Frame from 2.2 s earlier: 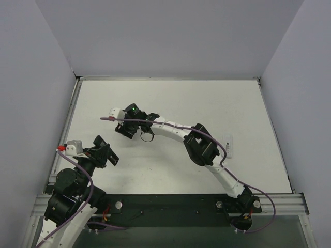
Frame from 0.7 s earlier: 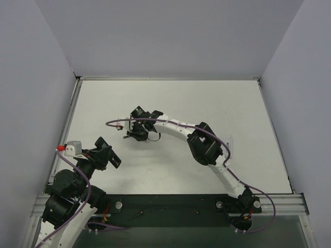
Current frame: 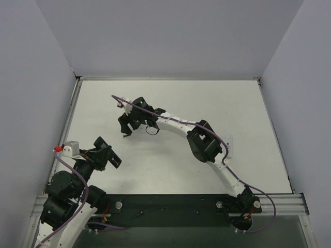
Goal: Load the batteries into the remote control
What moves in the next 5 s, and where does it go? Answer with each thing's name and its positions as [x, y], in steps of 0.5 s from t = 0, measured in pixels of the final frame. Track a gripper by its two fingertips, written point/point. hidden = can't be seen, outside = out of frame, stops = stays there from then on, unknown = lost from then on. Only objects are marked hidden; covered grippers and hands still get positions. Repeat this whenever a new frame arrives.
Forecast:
black remote control: [108, 152] [108, 152] [108, 152] [109, 152] [111, 152] [127, 153] [136, 146] [140, 144] stops
small dark battery: [127, 136] [127, 136] hidden hidden hidden [158, 151] [163, 141] [153, 143] hidden hidden hidden
robot's left gripper: [106, 146]/[109, 146] [107, 146]/[109, 146] [107, 146]/[110, 146] [107, 146]/[110, 146] [108, 146]/[111, 146] [126, 147]/[128, 147] [134, 140]/[135, 139] [139, 137]/[139, 136] stops
robot's right gripper: [121, 132]/[127, 124] [118, 135]/[124, 130] [121, 139]/[124, 135] [123, 142]/[124, 139] [130, 142]/[130, 142] [160, 154]/[160, 154] [165, 144]/[165, 144] [156, 147]/[156, 146] [152, 152]/[153, 152] stops

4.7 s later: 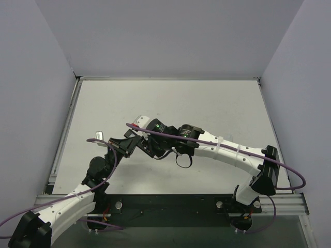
black remote control: [140, 144] [140, 144] [140, 144] [142, 146] [145, 150] [146, 150] [146, 150] [146, 150] [145, 150] stops
robot's left gripper: [140, 137]/[140, 136] [139, 136]/[139, 135] [139, 136]/[138, 135] [142, 140]/[141, 139] [145, 143]/[145, 142] [147, 144]/[147, 143] [147, 144]/[147, 142] [147, 144]/[147, 142] [146, 144]/[146, 142] [146, 145]/[146, 144] [143, 144]/[144, 143]
robot's right gripper: [151, 151]/[151, 151] [150, 151]/[151, 149] [148, 152]/[152, 147] [156, 159]/[156, 153] [157, 165]/[156, 162] [155, 163]/[155, 161] [156, 163]/[156, 162] [156, 162]/[156, 162] [156, 162]/[156, 162] [150, 158]/[150, 158] [160, 148]/[161, 143]

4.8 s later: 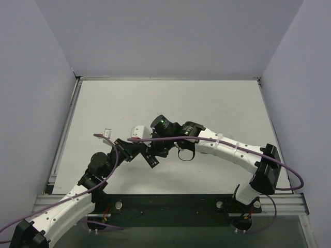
robot's right gripper: [151, 155]/[151, 155] [187, 145]/[201, 139] [200, 149]/[213, 149] [199, 151]/[209, 152] [200, 151]/[205, 152] [169, 147]/[174, 144] [155, 161]/[159, 156] [154, 164]/[158, 159] [152, 164]/[156, 158] stops

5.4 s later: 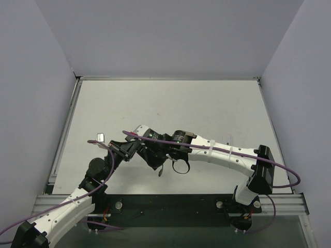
black remote control: [141, 149] [139, 148] [137, 150] [132, 153] stops
small dark battery: hidden [147, 154] [145, 156] [140, 159] stops
black battery cover: [161, 171] [175, 185] [181, 191] [181, 191] [181, 190] [179, 171] hidden hidden [175, 153] hidden hidden
robot's left gripper: [140, 141]/[140, 140] [139, 141]/[139, 140] [135, 143]/[136, 142] [129, 145]/[130, 145] stops
robot's right gripper: [151, 164]/[156, 158] [156, 164]/[162, 157] [177, 182]/[184, 173] [174, 191]/[184, 183] [178, 193]/[184, 190] [177, 175]/[183, 173] [175, 166]/[185, 163] [160, 169]/[172, 164] [157, 163]/[166, 154] [172, 160]/[178, 149] [175, 161]/[178, 152]

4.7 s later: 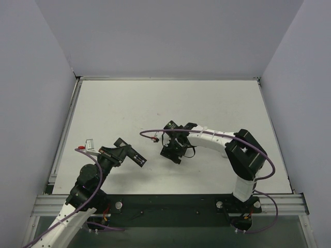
black remote control: [130, 152] [131, 152] [133, 152] [133, 149] stops
small dark battery: [138, 159] [139, 159] [142, 158] [142, 154] [142, 152] hidden hidden hidden hidden hidden hidden
robot's left gripper: [128, 146]/[129, 145] [129, 146]/[130, 145] [131, 146]/[131, 145] [130, 142]/[130, 141] stops
robot's right gripper: [175, 162]/[180, 151] [174, 160]/[177, 152] [176, 159]/[178, 154] [170, 151]/[173, 146] [153, 152]/[156, 146] [148, 156]/[151, 150] [148, 158]/[151, 153] stops

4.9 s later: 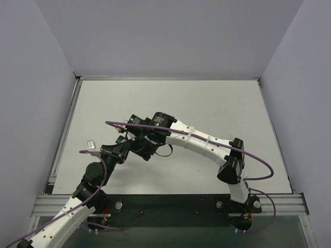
black remote control: [133, 148] [133, 148] [133, 148] [134, 149] [136, 150] [138, 151] [139, 151] [138, 154] [139, 155] [142, 153] [157, 144]
robot's left gripper: [131, 142]/[130, 140] [131, 142]/[130, 140] [130, 142]/[130, 140] [131, 142]/[130, 140] [134, 143]/[133, 142] [136, 144]/[136, 143] [137, 145]/[136, 143] [137, 147]/[137, 145] [138, 147]/[138, 146] [140, 147]/[141, 146] [156, 139]/[158, 139]
robot's right gripper: [146, 159]/[150, 153] [145, 159]/[150, 153] [145, 160]/[150, 153] [144, 159]/[151, 145] [160, 167]/[155, 151] [153, 167]/[147, 157] [150, 164]/[146, 158] [150, 165]/[147, 160] [149, 165]/[147, 160] [150, 166]/[146, 152] [186, 142]/[202, 131]

